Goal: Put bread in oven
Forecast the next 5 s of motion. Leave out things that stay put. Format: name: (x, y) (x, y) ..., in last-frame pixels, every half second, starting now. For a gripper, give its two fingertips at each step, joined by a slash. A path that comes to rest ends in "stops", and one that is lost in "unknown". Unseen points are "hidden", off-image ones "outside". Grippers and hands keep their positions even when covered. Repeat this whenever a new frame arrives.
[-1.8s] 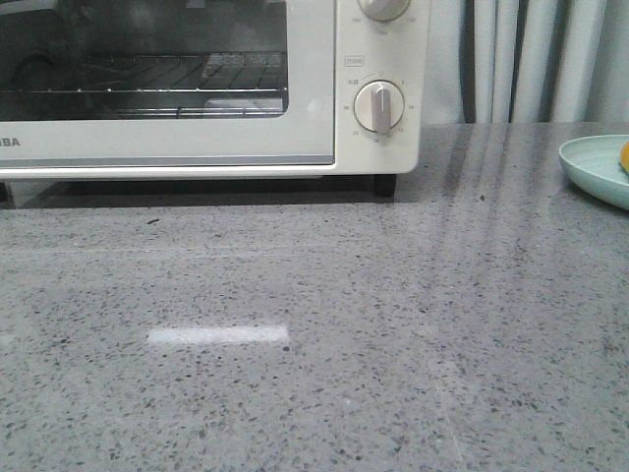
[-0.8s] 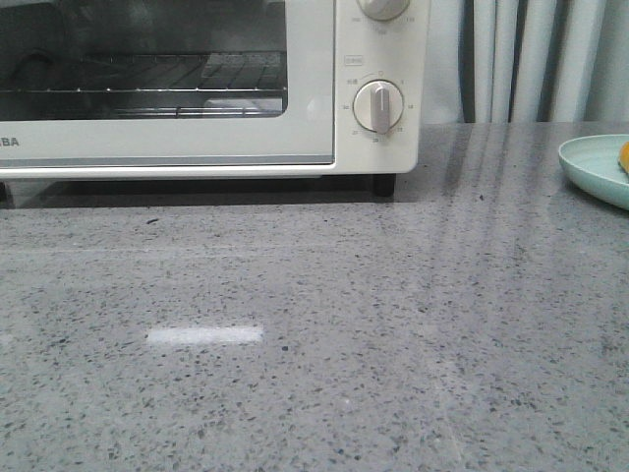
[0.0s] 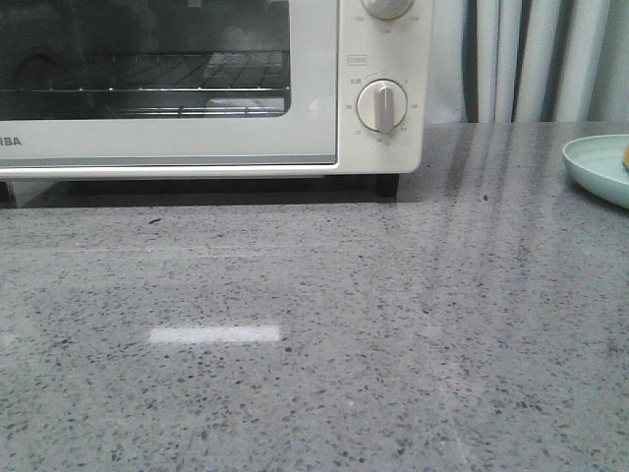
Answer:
oven door with glass window: (165, 83) (165, 83) (165, 83) (165, 85) (162, 193) (167, 226) stops
golden croissant: (625, 157) (625, 157) (625, 157) (625, 157) (625, 157) (625, 157) (625, 157) (625, 157) hidden hidden (75, 59)
wire oven rack: (162, 75) (162, 75) (162, 75) (162, 67) (162, 85) (162, 100) stops

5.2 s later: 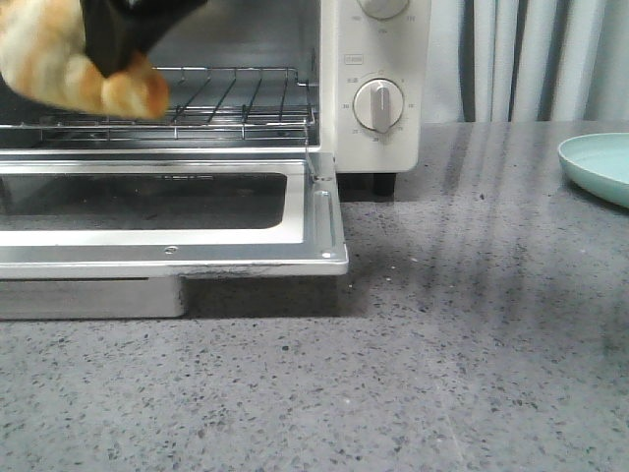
golden croissant: (75, 59) (114, 63) (153, 67) (167, 69) stops
black gripper: (105, 75)/(136, 55) (113, 73)/(175, 55) (122, 71)/(215, 55) outside outside outside outside outside outside outside outside

